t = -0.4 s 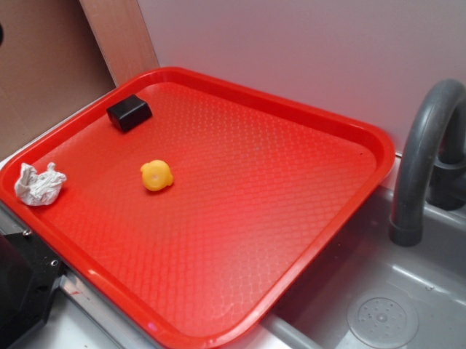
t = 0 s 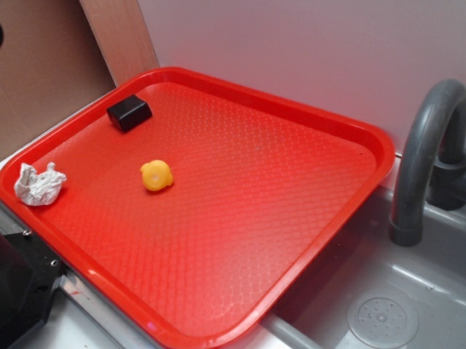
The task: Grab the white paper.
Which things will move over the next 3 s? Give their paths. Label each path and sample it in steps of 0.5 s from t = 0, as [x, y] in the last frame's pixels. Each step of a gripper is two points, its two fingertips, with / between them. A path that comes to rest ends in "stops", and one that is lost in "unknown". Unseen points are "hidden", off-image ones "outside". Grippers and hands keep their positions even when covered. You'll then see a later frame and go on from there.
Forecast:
crumpled white paper: [39, 185] [39, 185] [39, 185] [39, 186] [38, 187] [27, 176] [19, 120]
robot's right gripper: outside outside/[21, 40] [1, 118]/[38, 128] [26, 140]/[56, 152] [25, 157]/[57, 175] [29, 163]/[50, 175] [14, 99]/[28, 104]

